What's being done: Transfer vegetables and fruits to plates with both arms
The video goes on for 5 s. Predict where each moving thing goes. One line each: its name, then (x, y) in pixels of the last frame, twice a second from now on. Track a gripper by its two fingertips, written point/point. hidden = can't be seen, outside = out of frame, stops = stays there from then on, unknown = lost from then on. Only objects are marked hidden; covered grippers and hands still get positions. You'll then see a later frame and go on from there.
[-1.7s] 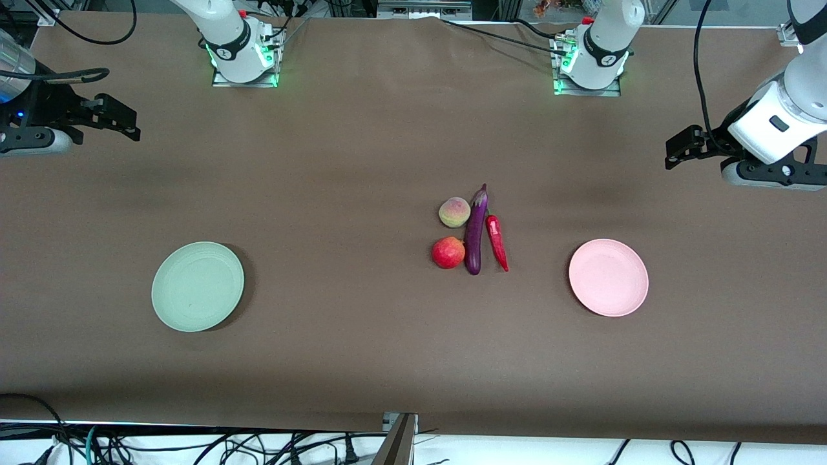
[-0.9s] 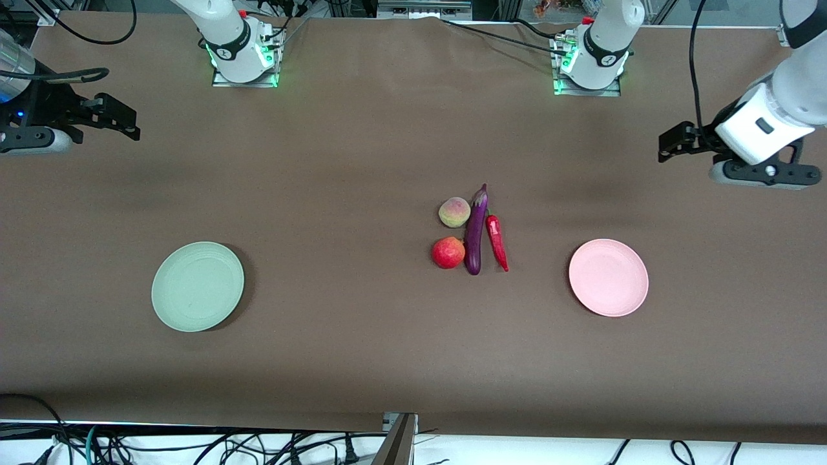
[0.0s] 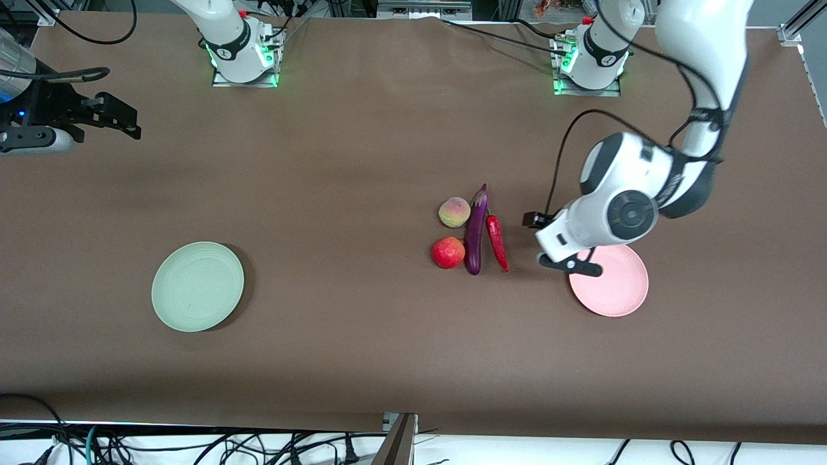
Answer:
red pomegranate: (448, 252) (448, 252) (448, 252) (448, 252) (448, 252) (448, 252) (447, 253) (433, 257) (390, 267) (278, 273) (204, 276)
red chili pepper: (498, 243) (498, 243) (498, 243) (514, 247) (555, 257) (599, 268) (632, 276) (633, 277) (629, 280) stops
robot's left gripper: (530, 224)/(567, 232) (483, 236)/(516, 241) (487, 243)/(520, 248) (493, 245)/(509, 248) (508, 251)/(516, 253) (598, 280)/(608, 283) (626, 283)/(635, 286) (618, 281)/(631, 285) (610, 279)/(644, 291) (569, 262)/(604, 275) (489, 230)/(521, 242)
robot's right gripper: (84, 138)/(136, 135) (87, 138)/(139, 135) (173, 174)/(218, 174) (277, 227)/(316, 234) (341, 243)/(374, 256) (407, 250)/(436, 266) (435, 244)/(463, 258) (436, 249)/(459, 261) (390, 262)/(417, 274) (263, 269)/(295, 272) (171, 277)/(199, 271)

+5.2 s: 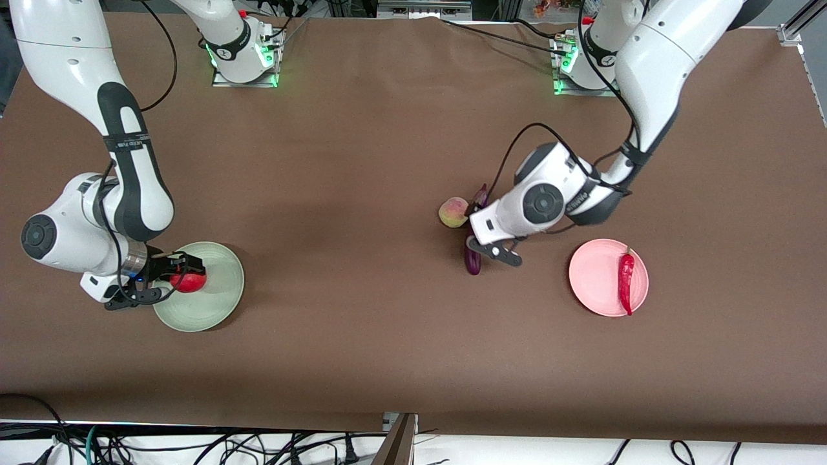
yellow-pink peach: (454, 212) (454, 212) (454, 212) (454, 212) (454, 212) (454, 212) (454, 212) (454, 212) (447, 220) (369, 241) (239, 267)
purple eggplant: (476, 231) (476, 231) (476, 231) (481, 233) (540, 251) (599, 269) (607, 269) (597, 263) (600, 263) stops
robot's left gripper: (473, 218)/(504, 232) (473, 202)/(502, 219) (474, 196)/(499, 215) (473, 205)/(489, 218) (532, 221)/(543, 227) (601, 243)/(614, 248) (606, 246)/(619, 250) (597, 246)/(628, 256) (633, 246)/(678, 256) (686, 214)/(741, 221) (672, 181)/(724, 186)
robot's right gripper: (173, 278)/(200, 272) (179, 286)/(212, 279) (224, 275)/(257, 278) (319, 247)/(350, 262) (365, 244)/(392, 263) (419, 210)/(445, 229) (434, 206)/(460, 223) (443, 207)/(468, 224) (442, 213)/(463, 226) (364, 228)/(391, 241) (221, 258)/(251, 259)

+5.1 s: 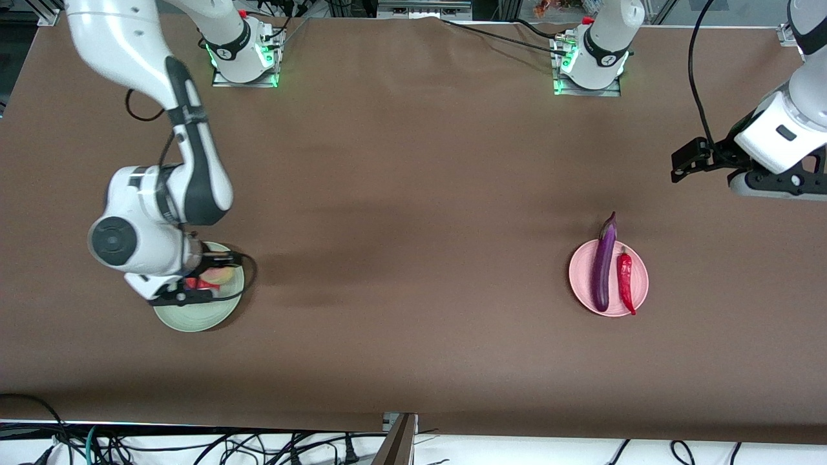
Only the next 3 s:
red pomegranate: (202, 284) (189, 293) (185, 296) stops
robot's right gripper: (206, 264)/(236, 263) (193, 270)/(221, 266) (192, 276)/(219, 272) (186, 272)/(221, 268) (147, 223)/(191, 221) (105, 168)/(153, 165) (96, 168)/(145, 165)

